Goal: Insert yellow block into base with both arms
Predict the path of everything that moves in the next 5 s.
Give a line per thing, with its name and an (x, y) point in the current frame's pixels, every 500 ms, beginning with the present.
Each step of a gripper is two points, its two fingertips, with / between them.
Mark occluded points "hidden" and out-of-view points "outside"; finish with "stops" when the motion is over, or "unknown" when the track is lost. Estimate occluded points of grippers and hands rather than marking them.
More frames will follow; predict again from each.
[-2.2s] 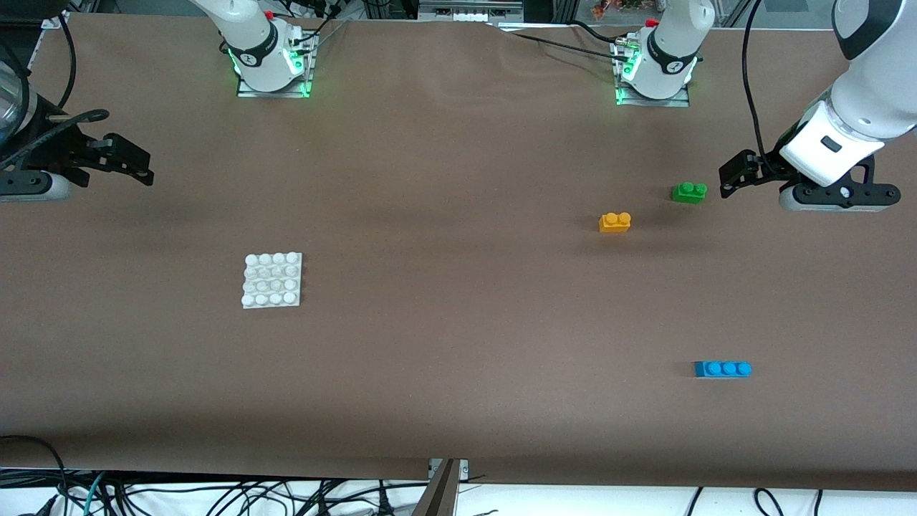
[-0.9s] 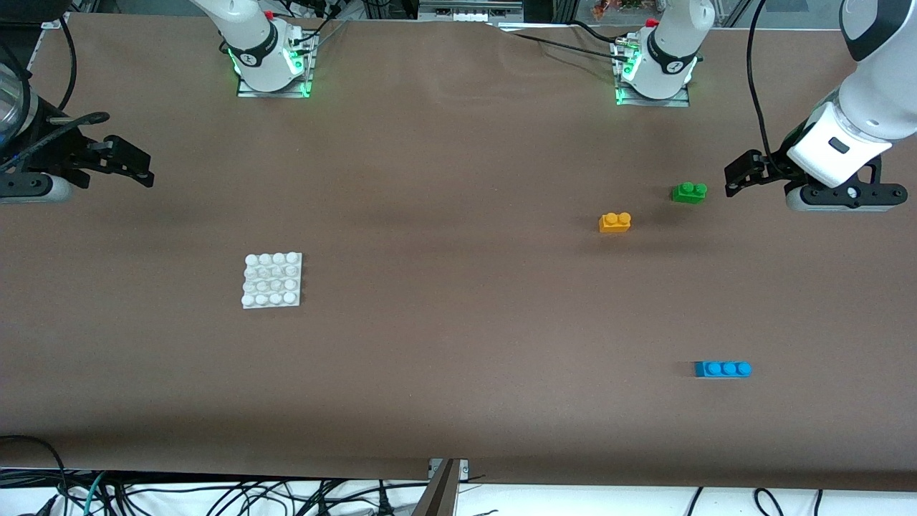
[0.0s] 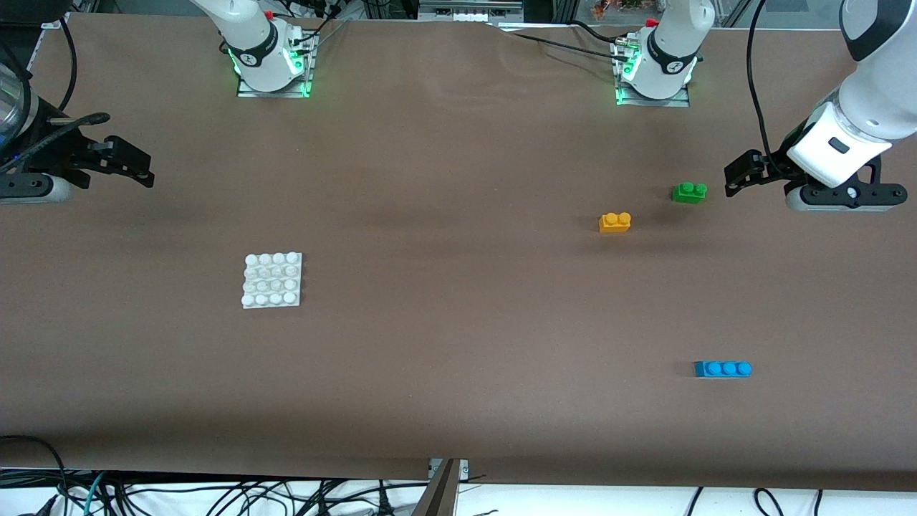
robot's right gripper: (91, 183)/(149, 182) (91, 183)/(149, 182) (90, 184)/(148, 183) (98, 187)/(155, 185) (133, 221)/(185, 220) (198, 277)/(240, 281) (227, 285)/(263, 289) (231, 280)/(266, 283) stops

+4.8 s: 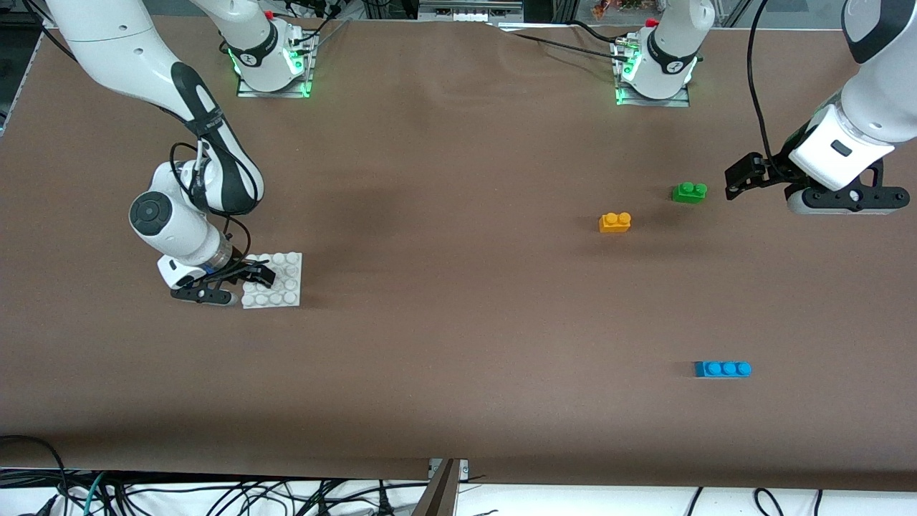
white studded base plate: (272, 280) (271, 280) (298, 278) (326, 276) (361, 274) (421, 268) (465, 259) (475, 255) stops
robot's right gripper: (235, 281)/(268, 285) (240, 282)/(266, 285) (248, 282)/(274, 285) (277, 280)/(303, 282) (337, 278)/(362, 281) (398, 270)/(423, 274) (441, 254)/(467, 257) (454, 246)/(479, 247) (452, 248)/(478, 248) (440, 260)/(467, 262) (416, 264)/(452, 270)

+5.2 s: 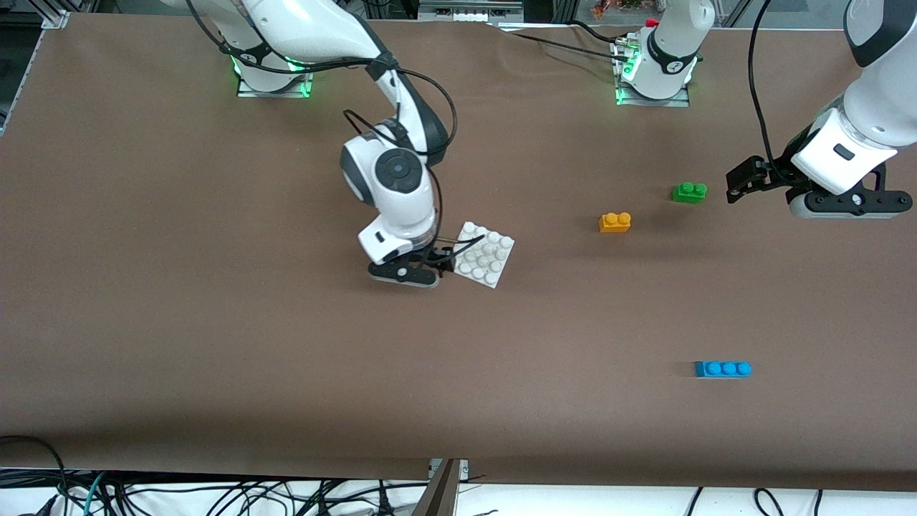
robot's left gripper: (731, 197)/(785, 197) (730, 196)/(785, 196) (728, 195)/(783, 195) (727, 195)/(781, 195) (698, 180)/(751, 183) (653, 205)/(700, 209) (612, 211)/(652, 214) (607, 214)/(646, 216) (602, 224)/(639, 224) (597, 223)/(632, 223) (599, 223)/(624, 223)
robot's right gripper: (397, 268)/(437, 274) (361, 270)/(403, 279) (336, 272)/(379, 279) (196, 229)/(247, 231) (127, 180)/(181, 182) (120, 183)/(174, 184) (117, 192)/(170, 193) (115, 183)/(169, 184) (108, 187)/(163, 190) (67, 176)/(124, 183) (68, 177)/(123, 183)

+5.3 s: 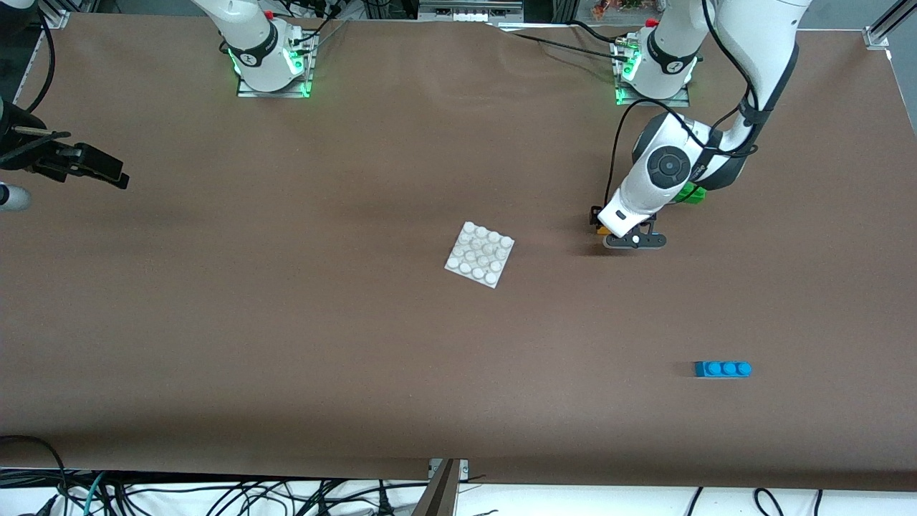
yellow block: (612, 225) (596, 225) hidden hidden (491, 245) (489, 245) (485, 242) (483, 241) (483, 242) (483, 242) hidden
robot's left gripper: (598, 224)/(624, 224) (585, 223)/(614, 225) (544, 222)/(574, 227) (488, 219)/(515, 225) (475, 231)/(501, 239) (475, 240)/(500, 248) stops

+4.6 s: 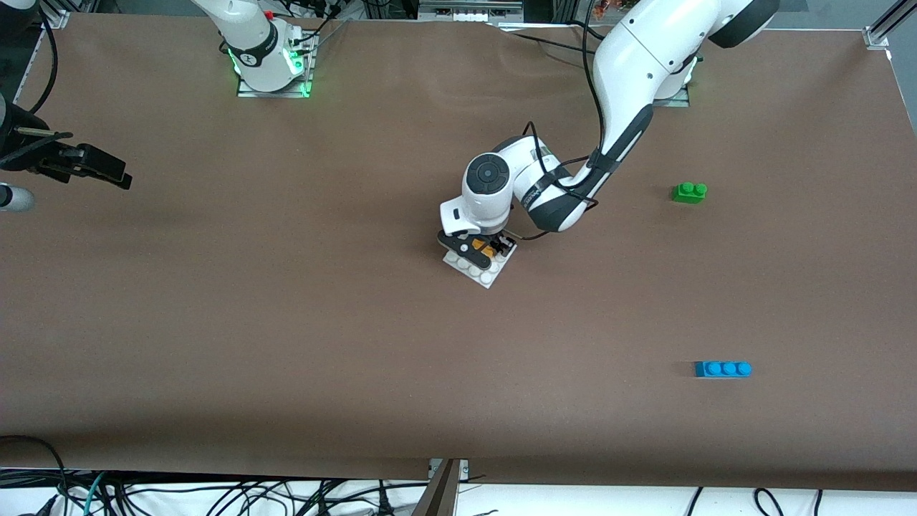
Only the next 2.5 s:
robot's left gripper: (473, 236)/(495, 250) (466, 240)/(497, 258) (484, 237)/(523, 252) (638, 238)/(693, 239) (746, 209)/(802, 204) (746, 203)/(802, 199)

